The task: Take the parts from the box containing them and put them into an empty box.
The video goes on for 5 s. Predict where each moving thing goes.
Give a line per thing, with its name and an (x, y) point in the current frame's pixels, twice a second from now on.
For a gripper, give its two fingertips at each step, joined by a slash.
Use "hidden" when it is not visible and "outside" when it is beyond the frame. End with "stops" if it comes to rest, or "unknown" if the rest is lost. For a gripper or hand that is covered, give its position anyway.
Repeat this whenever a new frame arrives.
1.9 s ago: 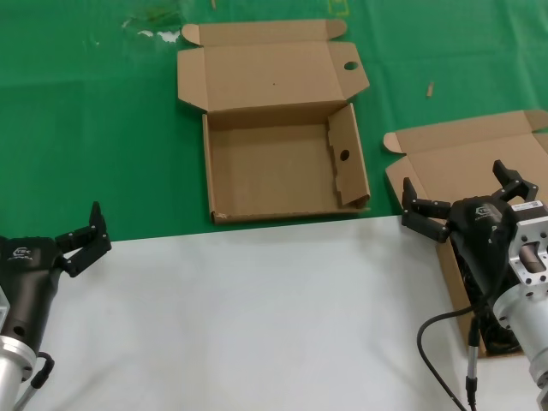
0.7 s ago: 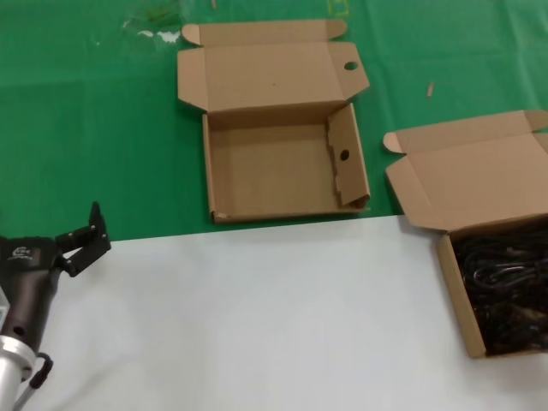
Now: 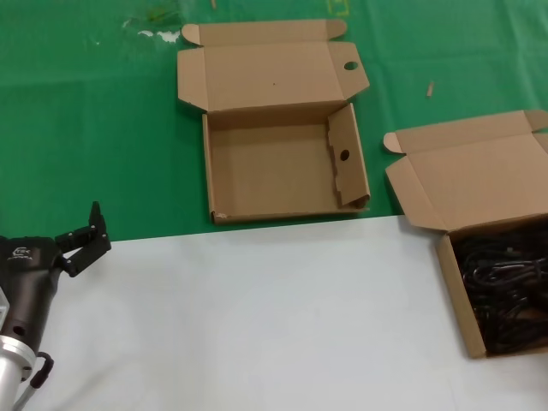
bundled black power cord: (527, 273) (527, 273) (525, 264) (515, 228) (452, 184) (319, 153) (274, 150) (270, 153) stops
right gripper: outside outside outside outside (457, 183)/(463, 169) (323, 151)/(329, 137) (277, 150)/(284, 130) (277, 164)/(286, 122) (280, 179)/(292, 110) (283, 187)/(298, 106) (285, 189)/(301, 104)

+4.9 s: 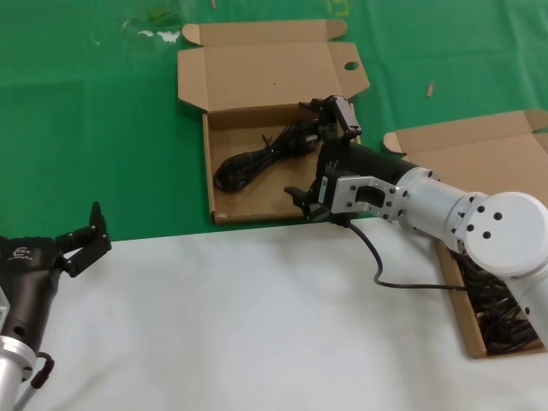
right gripper: (285, 189)/(300, 104) (284, 188)/(304, 104) (289, 182)/(332, 103) (315, 178)/(375, 113) (342, 174)/(418, 124) (367, 173)/(451, 136) (389, 175)/(478, 149) (408, 176)/(499, 159) stops

